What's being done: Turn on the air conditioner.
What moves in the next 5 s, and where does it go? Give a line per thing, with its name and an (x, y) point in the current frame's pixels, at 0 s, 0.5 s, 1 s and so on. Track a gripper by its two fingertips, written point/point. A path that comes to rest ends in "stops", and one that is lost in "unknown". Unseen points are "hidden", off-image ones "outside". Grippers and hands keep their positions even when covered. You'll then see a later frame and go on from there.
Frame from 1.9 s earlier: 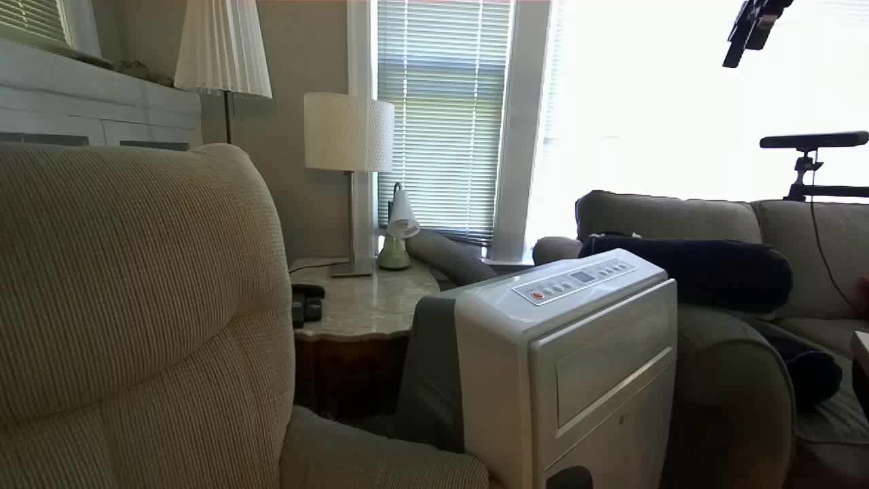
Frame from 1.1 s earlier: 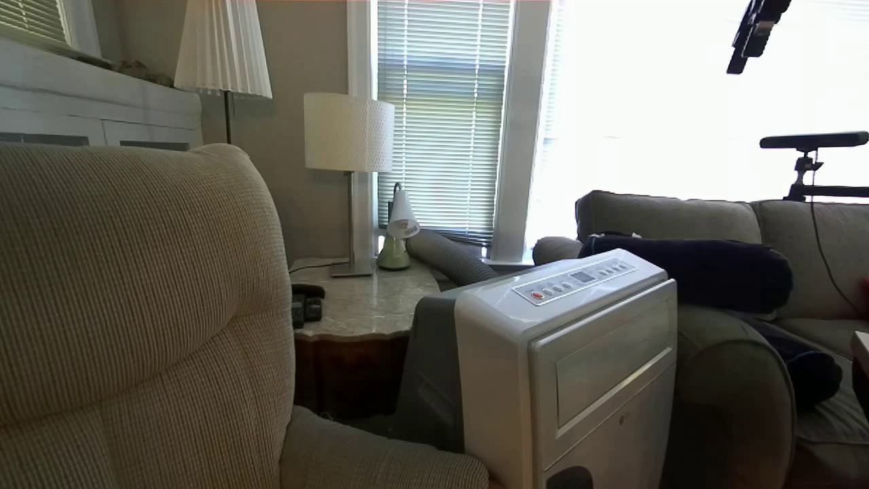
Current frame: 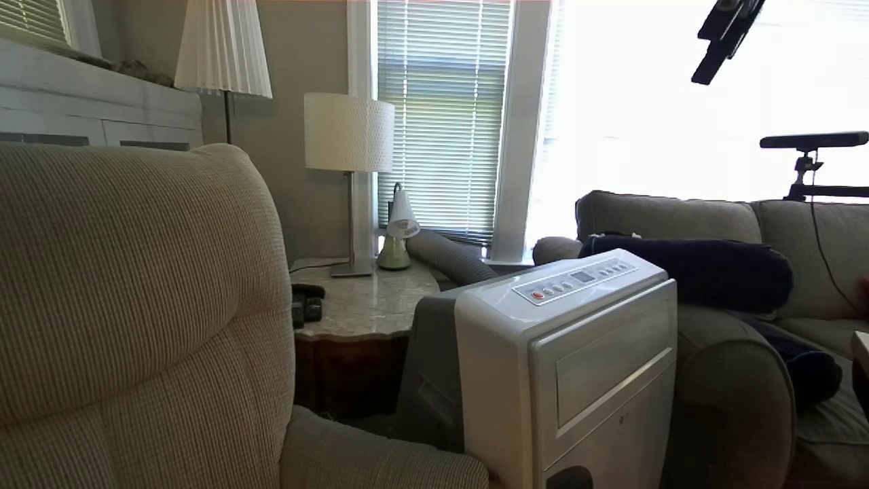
gripper: (699, 81)/(705, 40) (664, 110)/(660, 83) (653, 134)/(646, 117) (656, 150)/(646, 136) (636, 183)/(623, 178) (582, 207)/(575, 207) (553, 231)/(553, 231) (543, 255)/(543, 255) (544, 269)/(544, 269) (548, 277)/(547, 278) (544, 285)/(543, 286)

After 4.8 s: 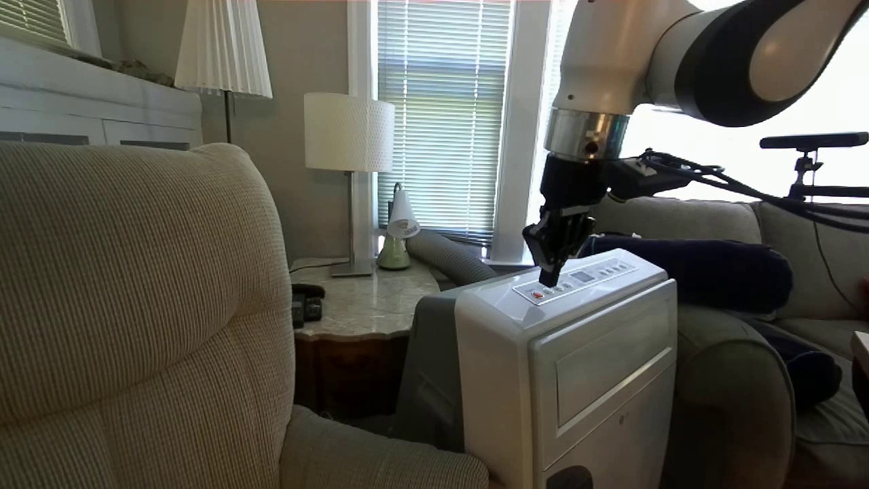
gripper: (547, 284)/(547, 284) (541, 287)/(541, 287) (540, 292)/(540, 292) (540, 297)/(540, 298) (537, 289)/(536, 289) (551, 242)/(547, 243) (591, 204)/(570, 213) (624, 184)/(596, 195) (642, 189)/(613, 201) (633, 203)/(600, 209) (620, 218)/(587, 222)

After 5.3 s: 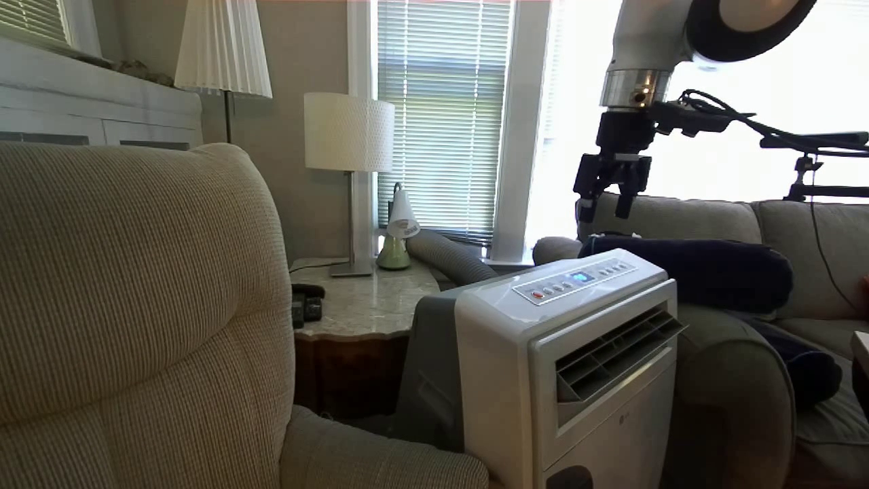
gripper: (620, 218)/(587, 222) (617, 222)/(584, 227) (604, 241)/(585, 244) (595, 254)/(594, 254) (598, 259)/(597, 259) (600, 260)/(599, 260) (607, 264)/(606, 264) stops

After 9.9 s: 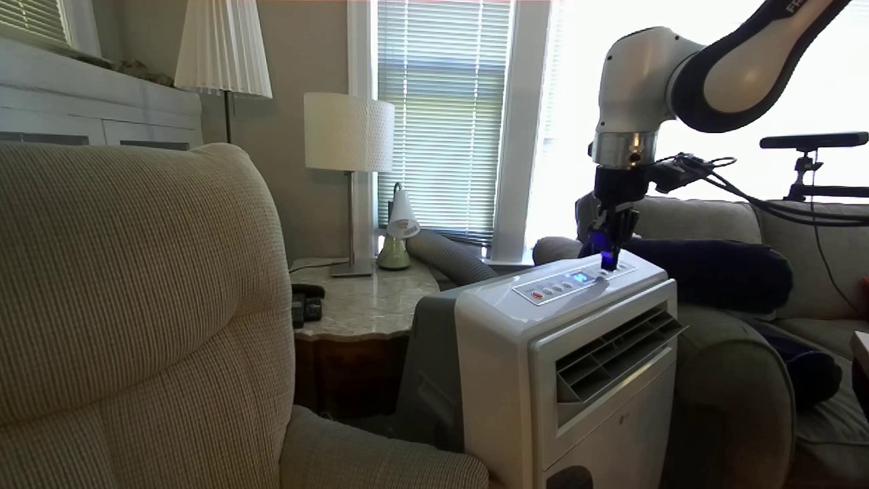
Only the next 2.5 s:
gripper: (609, 269)/(608, 269) (606, 268)/(606, 268) (608, 274)/(608, 274) (607, 271)/(606, 271) (618, 246)/(610, 250) (656, 211)/(635, 224)

